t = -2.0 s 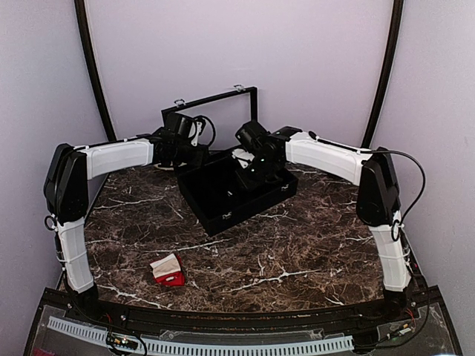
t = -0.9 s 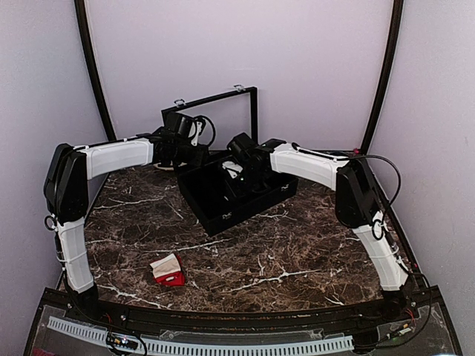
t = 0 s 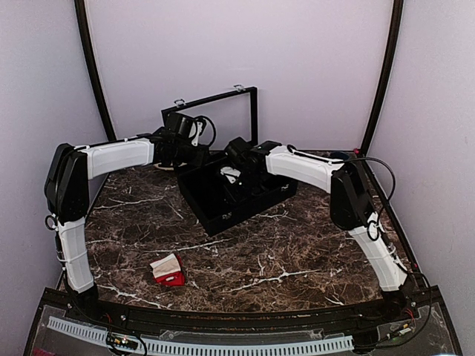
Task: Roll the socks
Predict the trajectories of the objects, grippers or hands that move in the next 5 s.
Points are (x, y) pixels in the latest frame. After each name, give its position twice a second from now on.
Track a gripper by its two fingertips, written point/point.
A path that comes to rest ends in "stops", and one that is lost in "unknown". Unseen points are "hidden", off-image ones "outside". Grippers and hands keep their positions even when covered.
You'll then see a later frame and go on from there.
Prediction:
robot's left gripper: (195, 153)/(208, 156) (196, 152)/(209, 154) (199, 150)/(212, 152) (202, 148)/(215, 151) (203, 139)/(216, 142) (192, 131)/(206, 135) (192, 135)/(207, 139) (204, 134)/(218, 136) (202, 130)/(216, 132) stops
robot's right gripper: (230, 205)/(232, 204) (227, 182)/(230, 181) (231, 191)/(233, 190) (231, 202)/(234, 201) (230, 205)/(234, 204) (231, 178)/(240, 174) (240, 187)/(251, 183) (251, 209)/(261, 205) (245, 214)/(254, 210) (239, 211)/(248, 207) (242, 213)/(250, 209)

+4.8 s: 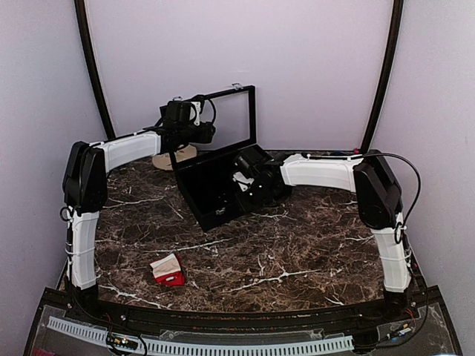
red Christmas sock: (168, 270) (168, 270) (168, 270) (168, 270) hidden hidden (168, 270) (169, 270) (171, 269) (175, 265) (199, 253)
robot's left gripper: (200, 129)/(214, 130) (205, 142)/(218, 144) (197, 132)/(213, 135) (149, 151)/(166, 152) (128, 166)/(145, 166) (126, 171)/(143, 171) (125, 171)/(142, 170) (125, 171)/(143, 171) (124, 170)/(142, 169) (128, 168)/(147, 167) (145, 174)/(163, 174)
robot's right gripper: (240, 210)/(248, 207) (249, 218)/(258, 215) (232, 242)/(242, 235) (184, 272)/(193, 255) (169, 288)/(175, 268) (171, 281)/(175, 261) (174, 278)/(178, 260) (178, 267)/(178, 266) (179, 261)/(179, 261) (183, 241)/(183, 241) (211, 228)/(211, 228)

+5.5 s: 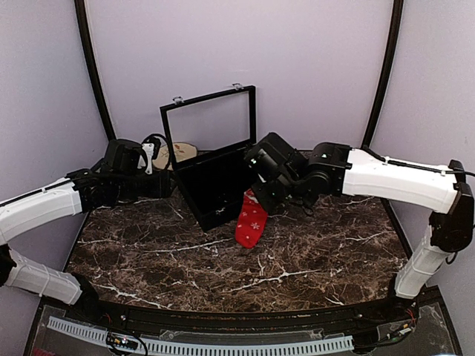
red Christmas sock: (252, 218) (262, 213) (241, 219) (219, 235) (251, 243) (262, 239) (258, 244) (255, 246) (252, 247) stops
robot's left gripper: (160, 179)/(178, 180) (163, 178)/(180, 179) (163, 178)/(180, 179) (162, 174)/(179, 175) (174, 176)/(190, 178) (188, 182)/(203, 187) (184, 184)/(199, 188) (182, 184)/(197, 189) (181, 185)/(195, 191) (180, 187)/(195, 193) (197, 208)/(209, 218)
robot's right gripper: (264, 188)/(264, 187) (280, 178)/(281, 178) (234, 190)/(234, 190) (228, 203)/(228, 203) (270, 216)/(270, 216) (278, 216)/(278, 216) (262, 230)/(262, 230) (246, 241)/(246, 241) (242, 250)/(243, 250) (237, 256)/(248, 254) (253, 249)/(264, 248)

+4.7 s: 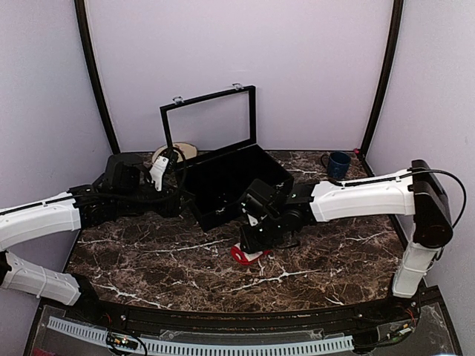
red Christmas sock: (251, 247) (251, 247) (252, 247) (253, 247) (253, 248) (251, 252) (250, 255) (249, 255) (249, 257) (250, 257) (250, 261)
robot's left gripper: (182, 192)/(195, 198) (210, 224)/(221, 235) (230, 231)/(240, 242) (235, 237)/(246, 247) (233, 242)/(243, 252) (228, 253)/(237, 263) (227, 255)/(237, 264) (227, 255)/(237, 263) (229, 254)/(239, 262) (229, 256)/(239, 264) (236, 246)/(247, 253)
robot's right gripper: (241, 249)/(251, 247) (266, 248)/(280, 247) (274, 243)/(289, 244) (267, 241)/(280, 244) (264, 241)/(275, 244) (260, 239)/(270, 242) (263, 243)/(273, 246) (264, 248)/(274, 251) (263, 253)/(268, 255) (266, 256)/(266, 256) (272, 254)/(272, 254)

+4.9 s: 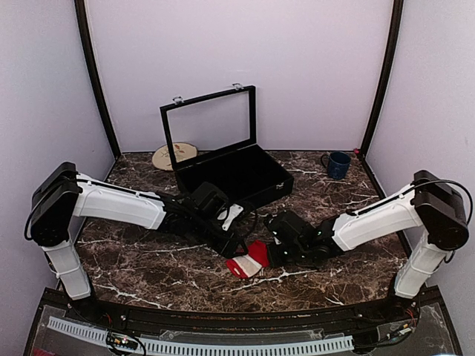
red Christmas sock: (249, 260) (254, 265) (251, 269) (249, 271) (249, 271) (249, 271) (247, 274) (247, 274) (248, 273) (252, 272) (252, 272)
robot's left gripper: (236, 246)/(247, 253) (235, 242)/(247, 245) (249, 236)/(257, 236) (251, 245)/(256, 245) (253, 248)/(257, 248) (254, 252)/(259, 254) (249, 256)/(256, 259) (251, 259)/(258, 262) (255, 258)/(262, 261) (251, 250)/(260, 253) (255, 249)/(269, 255)
robot's right gripper: (269, 254)/(269, 254) (276, 259)/(277, 259) (270, 270)/(271, 269) (269, 270)/(269, 270) (270, 270)/(270, 270) (268, 271)/(268, 271) (267, 271)/(267, 271) (266, 271)/(267, 271) (268, 272)/(268, 271) (271, 272)/(272, 271) (272, 272)/(272, 271)

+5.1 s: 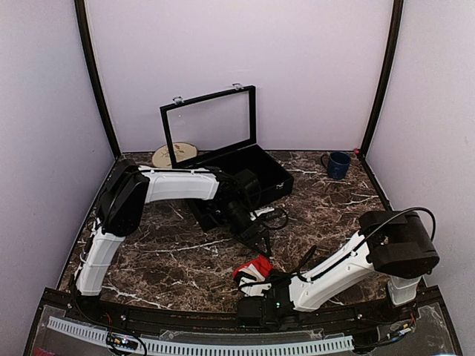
red Christmas sock: (252, 272) (252, 274) (252, 274) (254, 277) (255, 279) (256, 278) (257, 275) (257, 268) (255, 266) (255, 264) (255, 261)
robot's left gripper: (257, 251)/(269, 257) (260, 255)/(271, 262) (261, 260)/(267, 265) (259, 267)/(262, 268) (260, 269)/(261, 270) (255, 264)/(256, 264) (253, 259)/(253, 259) (249, 252)/(250, 252) (245, 253)/(245, 254) (244, 247)/(245, 249) (248, 245)/(248, 246)
robot's right gripper: (272, 272)/(272, 271) (272, 272)/(272, 271) (272, 271)/(272, 271) (272, 271)/(272, 271) (273, 270)/(273, 270) (276, 265)/(280, 260) (286, 262)/(293, 254) (289, 244)/(301, 237) (273, 242)/(285, 238) (264, 240)/(275, 237) (262, 238)/(270, 234)

